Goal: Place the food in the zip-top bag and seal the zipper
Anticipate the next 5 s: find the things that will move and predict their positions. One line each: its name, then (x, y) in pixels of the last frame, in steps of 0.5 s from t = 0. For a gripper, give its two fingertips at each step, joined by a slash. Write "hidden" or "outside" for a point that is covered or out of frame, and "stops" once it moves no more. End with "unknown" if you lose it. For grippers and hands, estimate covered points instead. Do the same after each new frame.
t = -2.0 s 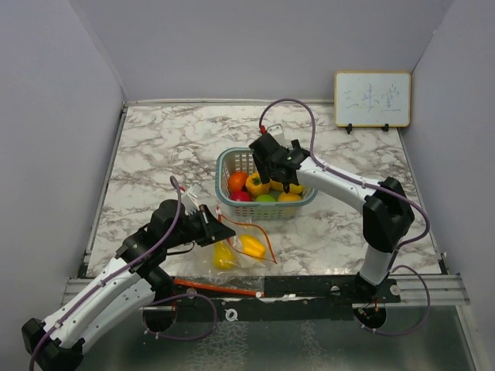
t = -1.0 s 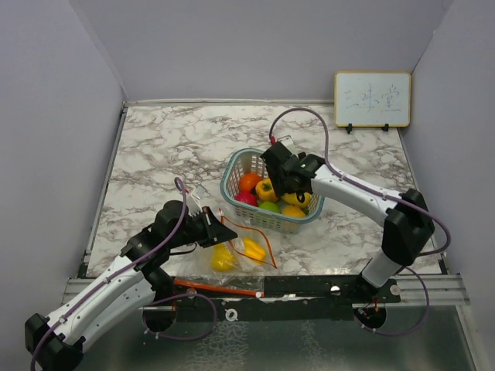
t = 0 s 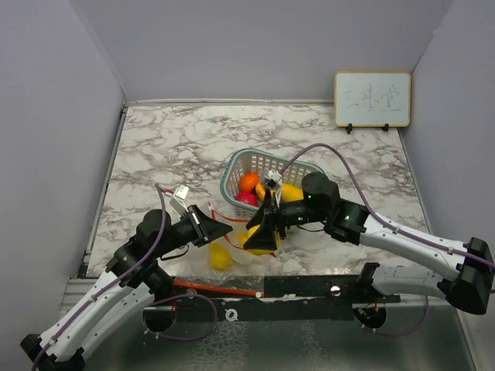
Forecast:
clear zip-top bag with yellow food: (236, 243) (233, 243) (230, 242) (229, 243) (226, 242) (224, 242) (221, 241) (220, 241) (220, 239) (219, 236) (218, 232)
round yellow lemon: (261, 240) (248, 240) (247, 235) (241, 234) (240, 232) (240, 230) (239, 228) (239, 230) (231, 230) (218, 230) (205, 230)
yellow pear: (220, 257) (220, 255) (217, 259) (213, 261) (211, 260) (210, 258) (208, 257) (207, 256) (209, 252) (210, 244) (212, 237)
long yellow squash: (248, 243) (246, 243) (243, 240) (239, 237) (237, 235) (235, 234) (234, 233) (234, 233) (232, 232) (230, 230) (227, 228)
robot's left gripper: (232, 227)/(232, 227) (226, 230)/(226, 230) (224, 229)/(224, 229) (224, 230)/(224, 230) (222, 229)/(222, 229) (220, 226)/(220, 226) (220, 226)/(220, 226) (219, 226)/(220, 226) (213, 222)/(213, 222) (205, 217)/(205, 217) (203, 217)/(203, 217)
robot's right gripper: (244, 244)/(246, 228) (226, 240)/(232, 226) (230, 227)/(244, 216) (223, 236)/(244, 220) (243, 233)/(263, 217) (260, 243)/(276, 233) (256, 231)/(270, 226) (254, 233)/(260, 231) (249, 210)/(250, 209) (245, 195)/(246, 194) (234, 205)/(242, 199)

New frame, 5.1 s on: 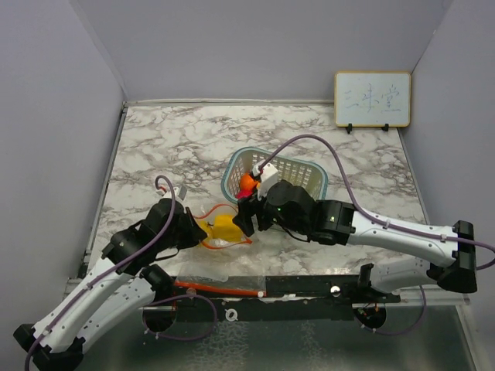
clear zip-top bag with yellow food: (218, 231) (220, 224) (221, 223) (222, 222) (220, 223) (218, 224) (216, 226) (214, 229) (198, 209) (199, 206) (215, 215)
yellow bell pepper: hidden (268, 188) (268, 188) (264, 187) (251, 193) (238, 199) (227, 210) (221, 228) (206, 205) (210, 204) (224, 215)
round yellow lemon: (201, 230) (198, 230) (196, 228) (196, 229) (195, 233) (195, 237) (195, 241) (196, 243) (177, 233) (178, 233) (194, 233)
yellow pear: (212, 235) (216, 239) (215, 238) (215, 238) (215, 241) (215, 244) (215, 247) (216, 250) (200, 231) (202, 232) (213, 236)
long yellow squash: (227, 227) (226, 219) (224, 216) (224, 216) (223, 218) (222, 219) (220, 225) (215, 234) (193, 218) (196, 216) (209, 211)
robot's left gripper: (205, 234)/(205, 233) (204, 218)/(204, 218) (207, 210)/(207, 210) (209, 210)/(209, 210) (211, 210)/(211, 210) (214, 211)/(214, 211) (214, 219)/(214, 219) (219, 215)/(219, 215) (182, 199)/(182, 199) (192, 194)/(192, 194) (215, 217)/(215, 217)
robot's right gripper: (233, 219)/(253, 205) (250, 183)/(279, 174) (255, 186)/(281, 181) (258, 189)/(275, 185) (254, 178)/(265, 166) (230, 225)/(234, 209) (223, 210)/(233, 197) (225, 221)/(242, 199) (257, 184)/(286, 176) (266, 184)/(293, 179) (273, 188)/(296, 183)

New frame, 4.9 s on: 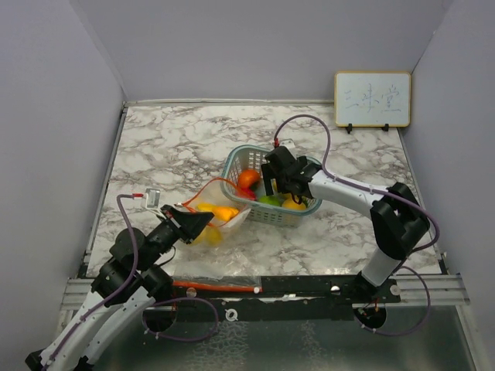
light blue plastic basket: (273, 185) (266, 181) (262, 178) (266, 176) (271, 177) stops
clear zip-top bag with yellow food: (215, 214) (217, 217) (218, 218) (218, 218) (218, 219) (220, 219) (220, 220) (219, 220) (218, 221) (217, 223) (215, 225)
yellow bell pepper: (224, 214) (225, 220) (226, 223) (226, 223) (226, 224) (229, 228) (227, 229) (226, 227) (225, 230) (224, 232) (220, 235)
round yellow lemon: (193, 232) (195, 236) (196, 239) (196, 240) (197, 240) (199, 242) (198, 244) stops
oval yellow mango: (288, 190) (284, 191) (282, 190) hidden (274, 167) (287, 181) (284, 185) (279, 177) (273, 159) (251, 174) (226, 202)
yellow pear: (213, 236) (214, 239) (215, 241) (215, 242) (216, 243) (221, 245) (220, 247) (218, 246) (218, 249) stops
long yellow squash: (209, 210) (211, 216) (212, 219) (212, 220) (213, 221) (224, 230) (226, 234) (225, 234) (224, 236) (224, 238) (224, 241)
orange tomato-shaped pepper: (248, 179) (249, 172) (249, 168) (251, 166) (259, 168) (257, 167) stops
red apple: (245, 197) (241, 188) (238, 182) (241, 181) (247, 182) (247, 182) (245, 180) (244, 179) (244, 182) stops
green lime: (269, 203) (263, 198) (259, 195) (260, 193) (266, 195) (267, 193) (265, 191) (263, 191) (263, 195) hidden hidden
yellow-orange round fruit: (294, 206) (285, 205) (281, 204) (284, 201) (288, 202) (288, 202) (287, 201) (286, 200) (286, 204) hidden hidden
robot's right gripper: (270, 188)/(296, 183) (277, 183)/(282, 181) (267, 187)/(289, 181) (274, 194)/(293, 187) (276, 180)/(286, 177) (263, 175)/(276, 165) (272, 186)/(294, 179) (274, 191)/(290, 185) (272, 177)/(287, 172) (262, 177)/(273, 168) (230, 218)/(235, 205)

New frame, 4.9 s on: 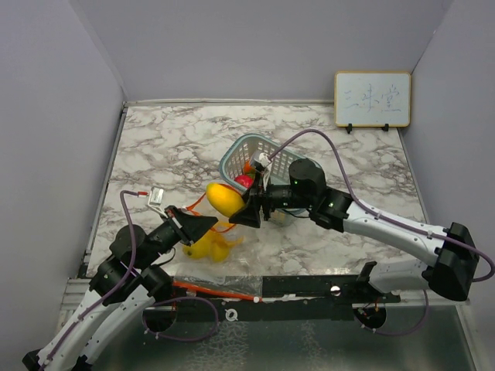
clear zip-top bag with yellow food: (216, 223) (212, 230) (214, 233) (216, 231) (215, 231) (223, 228) (235, 225) (246, 229) (254, 229) (261, 229) (265, 225)
empty clear zip-top bag: (220, 272) (217, 274) (217, 274) (217, 274) (217, 274) (223, 270) (230, 265) (243, 264) (257, 264) (268, 264) (268, 264)
yellow bell pepper: (222, 233) (214, 242) (214, 242) (216, 241) (214, 243) (226, 239) (243, 232) (257, 231) (266, 233) (273, 234) (276, 230)
round yellow lemon: (196, 246) (191, 247) (194, 243) (195, 243) (190, 247) (199, 245) (214, 240) (227, 247) (242, 252) (254, 255) (255, 249)
oval yellow mango: (226, 200) (228, 208) (234, 213) (234, 215) (229, 215) (234, 214) (242, 212) (253, 217) (259, 217) (263, 216) (263, 215)
yellow pear: (218, 250) (209, 257) (208, 256) (213, 256) (210, 259) (220, 255) (236, 248) (251, 249) (264, 249) (275, 250) (275, 244)
long yellow squash: (224, 240) (220, 246) (222, 247) (225, 245) (224, 246) (233, 244) (245, 240) (250, 237) (262, 240) (272, 242) (279, 241)
robot's left gripper: (217, 218)/(217, 218) (220, 219)/(221, 219) (226, 217)/(226, 217) (227, 216)/(227, 216) (220, 215)/(220, 215) (221, 218)/(221, 218) (204, 217)/(218, 219) (188, 206)/(206, 215) (210, 225)/(214, 234) (225, 230)/(228, 242) (229, 223)/(233, 229)
robot's right gripper: (230, 217)/(234, 204) (234, 225)/(240, 213) (242, 229)/(250, 216) (243, 219)/(259, 199) (251, 210)/(266, 195) (255, 206)/(256, 205) (266, 202)/(267, 201) (280, 204)/(281, 204) (275, 192)/(276, 191) (280, 187)/(281, 186) (284, 184)/(285, 184)

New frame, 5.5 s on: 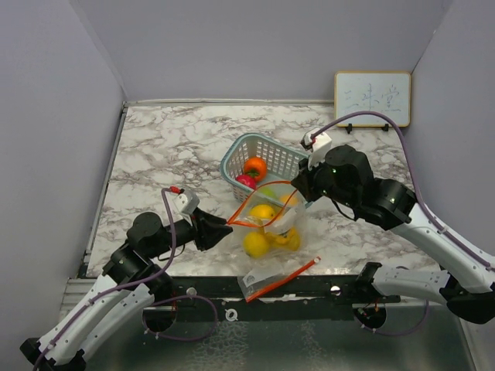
clear zip-top bag with yellow food: (269, 221) (273, 223) (278, 225) (282, 227) (282, 227) (282, 227) (282, 228) (283, 229) (269, 225) (265, 226) (264, 228)
empty clear zip-top bag: (269, 263) (270, 262) (271, 261) (272, 260) (272, 260) (272, 260) (272, 260) (272, 260) (262, 256) stops
yellow bell pepper: (280, 225) (282, 225) (284, 226) (286, 226) (286, 226) (286, 226) (287, 226) (277, 228) (257, 221) (253, 223) (253, 227)
round yellow lemon: (256, 243) (258, 244) (260, 245) (262, 246) (262, 246) (262, 246) (262, 245) (261, 243) (236, 228) (231, 228) (229, 233)
oval yellow mango: (262, 215) (264, 218) (266, 222) (268, 225) (268, 225) (268, 226) (269, 226) (269, 225) (252, 217) (248, 220) (246, 224)
long yellow squash: (286, 240) (288, 242) (290, 245) (292, 247) (292, 247) (292, 247) (292, 247) (290, 246) (256, 241) (250, 243) (252, 244)
robot's left gripper: (227, 221)/(232, 228) (227, 215)/(239, 230) (236, 220)/(239, 223) (233, 212)/(233, 212) (219, 208)/(227, 215) (213, 207)/(225, 218) (212, 207)/(224, 218) (216, 208)/(227, 219) (232, 202)/(243, 219) (234, 201)/(244, 222) (239, 204)/(247, 226)
robot's right gripper: (293, 180)/(294, 180) (294, 180)/(295, 180) (293, 177)/(294, 176) (283, 192)/(288, 186) (252, 222)/(262, 195) (242, 230)/(249, 202) (251, 234)/(258, 208) (258, 208)/(259, 207) (249, 201)/(249, 200) (249, 210)/(250, 209) (249, 216)/(249, 215)

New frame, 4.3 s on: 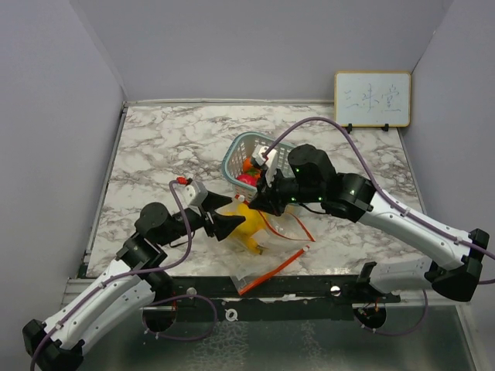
clear zip-top bag with yellow food: (266, 225) (264, 227) (263, 230) (261, 231) (260, 230) (259, 231) (255, 230) (239, 222) (215, 208) (192, 195) (164, 193)
yellow bell pepper: (254, 222) (253, 225) (253, 229) (252, 231) (250, 231) (249, 230) (244, 228) (233, 220) (211, 206) (178, 199) hidden
round yellow lemon: (232, 226) (230, 231) (228, 235) (226, 238) (226, 239) (225, 238) (220, 238) (206, 228) (182, 213) (160, 214) (158, 216)
oval yellow mango: (248, 218) (247, 222) (245, 226) (243, 228) (241, 227) (241, 227) (237, 226) (222, 218) (196, 203) (172, 193) (158, 198)
long yellow squash: (249, 242) (251, 243) (253, 245) (254, 246) (253, 246) (252, 246) (248, 246) (235, 239) (215, 224) (192, 205) hidden
robot's left gripper: (234, 199)/(245, 217) (235, 203)/(244, 227) (243, 209)/(245, 217) (243, 211)/(243, 211) (241, 210)/(241, 210) (240, 211)/(240, 211) (235, 209)/(236, 209) (217, 199)/(217, 199) (180, 180)/(180, 180) (158, 170)/(158, 170) (145, 172)/(176, 166)
robot's right gripper: (248, 206)/(249, 205) (249, 212)/(249, 211) (249, 217)/(249, 216) (249, 218)/(252, 205) (237, 217)/(239, 201) (231, 212)/(232, 209) (235, 208)/(236, 206) (249, 211)/(250, 210) (266, 215)/(266, 213) (259, 210)/(277, 185) (252, 237)/(264, 212)

